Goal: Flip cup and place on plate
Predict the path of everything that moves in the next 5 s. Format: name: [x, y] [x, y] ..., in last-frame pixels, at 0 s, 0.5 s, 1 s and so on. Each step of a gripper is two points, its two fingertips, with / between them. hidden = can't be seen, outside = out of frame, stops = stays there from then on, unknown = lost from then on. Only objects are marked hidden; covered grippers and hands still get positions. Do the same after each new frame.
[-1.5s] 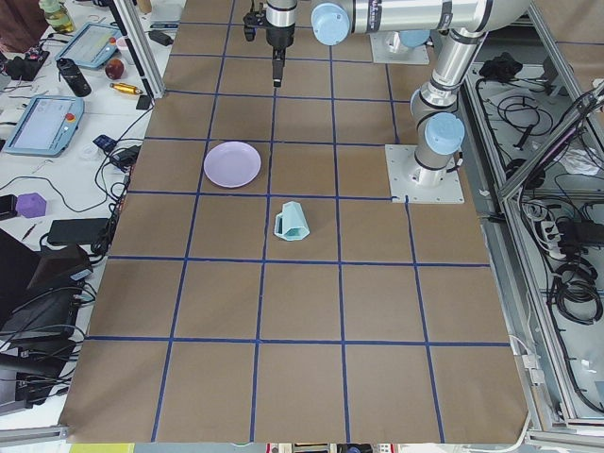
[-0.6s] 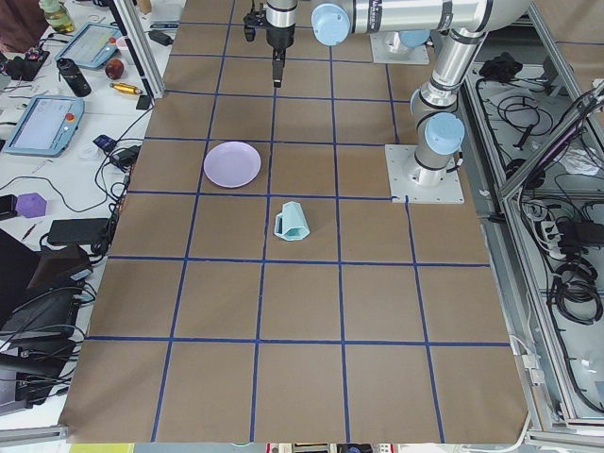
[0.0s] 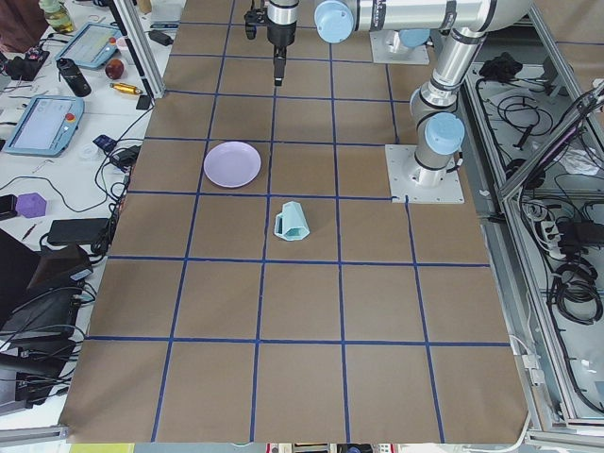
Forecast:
black robot gripper: [278, 86]/[278, 81] [277, 103]/[277, 98] [276, 120]/[276, 115] [278, 144]/[278, 138] [283, 174]/[283, 166] [292, 201]/[292, 192] [298, 216]/[298, 206] stops

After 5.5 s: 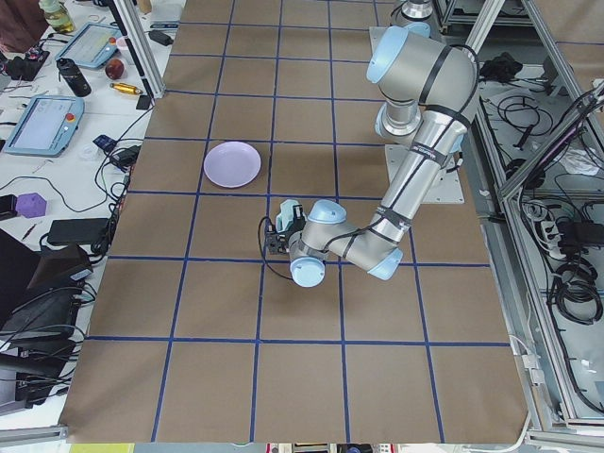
mint green faceted cup: [291, 218] hidden hidden hidden [275, 169] [256, 155] [238, 144] [233, 150] [233, 154] [235, 155] [238, 157]
black robot gripper: [297, 215]/[297, 210] [295, 203]/[295, 199] [292, 191]/[292, 188] [284, 179]/[285, 176] [274, 167]/[275, 164] [258, 151]/[260, 147] [243, 137]/[246, 134] [237, 143]/[240, 140] [237, 146]/[242, 142] [237, 147]/[247, 139] [241, 140]/[253, 130]

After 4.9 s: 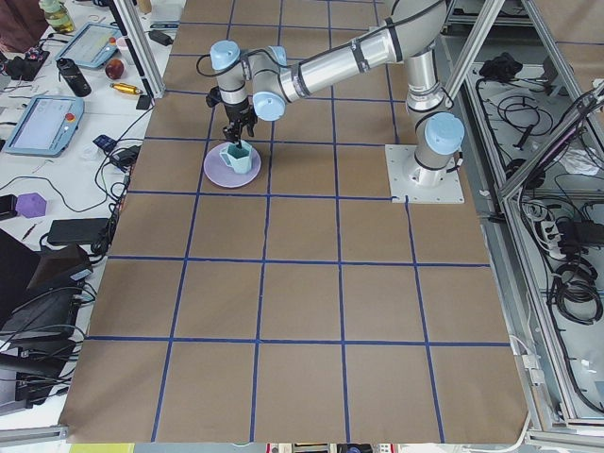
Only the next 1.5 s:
black robot gripper: [238, 147]/[251, 136] [255, 114]/[260, 108] [274, 92]/[275, 88] [294, 78]/[295, 74]

